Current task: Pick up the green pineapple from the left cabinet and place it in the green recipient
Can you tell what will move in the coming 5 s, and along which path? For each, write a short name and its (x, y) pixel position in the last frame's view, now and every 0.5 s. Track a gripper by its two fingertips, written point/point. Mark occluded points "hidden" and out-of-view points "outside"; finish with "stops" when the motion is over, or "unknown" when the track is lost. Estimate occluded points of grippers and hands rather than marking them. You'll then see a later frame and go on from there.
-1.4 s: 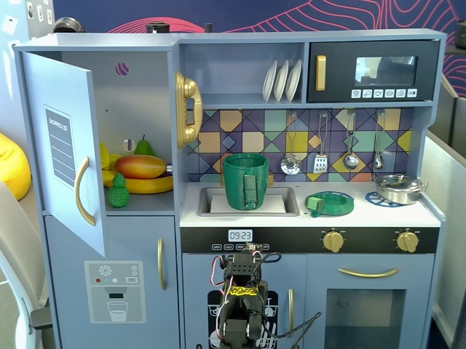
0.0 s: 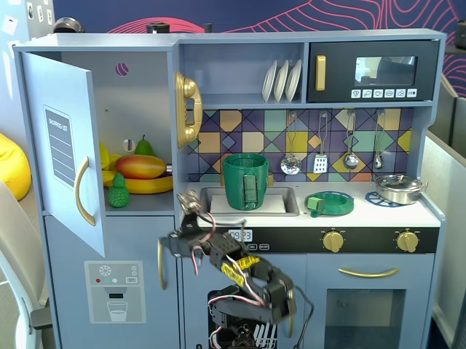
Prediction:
green toy pineapple: (118, 192) (118, 192) (118, 192) (118, 192) (117, 192) (117, 191) (120, 188) (130, 181) (162, 164) hidden hidden
gripper: (166, 230)/(166, 230) (145, 198)/(132, 202) (141, 185)/(118, 192) (138, 183)/(115, 190) (132, 179)/(109, 188) (125, 176)/(102, 184) (122, 177)/(115, 180) (121, 168)/(115, 172) (171, 144)/(165, 148) (226, 130)/(220, 132) (246, 139)/(240, 140)

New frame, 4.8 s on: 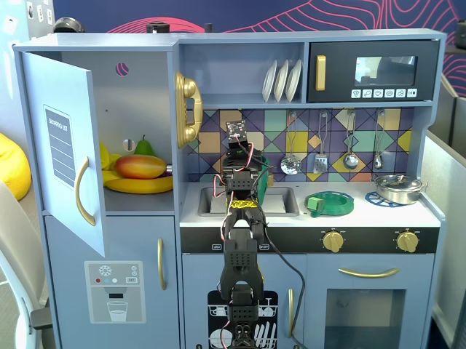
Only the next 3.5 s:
gripper: (248, 137)/(241, 139) (247, 138)/(241, 139) (248, 131)/(232, 132) (248, 135)/(229, 136) (253, 176)/(233, 176) (256, 242)/(241, 242) (256, 300)/(242, 299) (254, 320)/(243, 319)

